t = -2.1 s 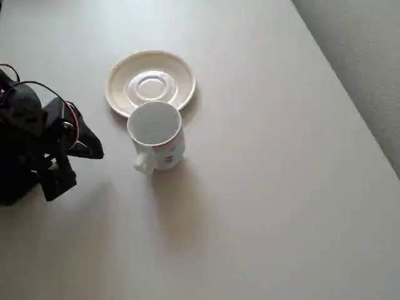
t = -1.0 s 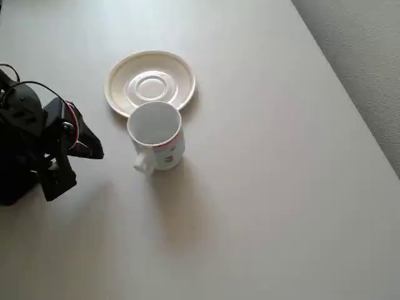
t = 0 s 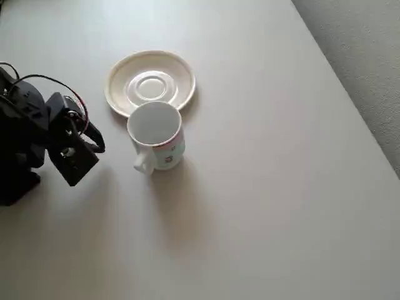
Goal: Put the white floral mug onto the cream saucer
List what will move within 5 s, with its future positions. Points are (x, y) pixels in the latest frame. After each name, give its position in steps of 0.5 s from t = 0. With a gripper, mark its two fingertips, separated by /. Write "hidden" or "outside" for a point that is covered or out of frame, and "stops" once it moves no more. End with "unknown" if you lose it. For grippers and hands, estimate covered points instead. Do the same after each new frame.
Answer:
white floral mug: (156, 136) (156, 136) (156, 136) (156, 136) (158, 136) (152, 129) (139, 98) (131, 61) (141, 61) (148, 65) (150, 68)
black robot gripper: (104, 149)/(102, 152) (110, 128)/(98, 141) (132, 121)/(113, 137) (145, 135)/(125, 149) (150, 144)/(135, 155) (137, 139)/(130, 145) (125, 106)/(118, 112) (119, 70)/(113, 76) (129, 74)/(123, 79) (137, 78)/(131, 84) (140, 81)/(134, 87)

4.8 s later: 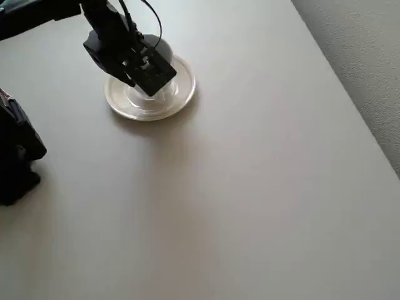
white floral mug: (151, 67) (149, 69) (144, 69) (143, 68) stops
black robot gripper: (140, 80)/(134, 86) (141, 83)/(134, 89) (144, 77)/(131, 90) (140, 62)/(125, 75) (136, 47)/(119, 59) (118, 67)/(112, 74) (110, 126)/(108, 130) (109, 148)/(106, 151) stops

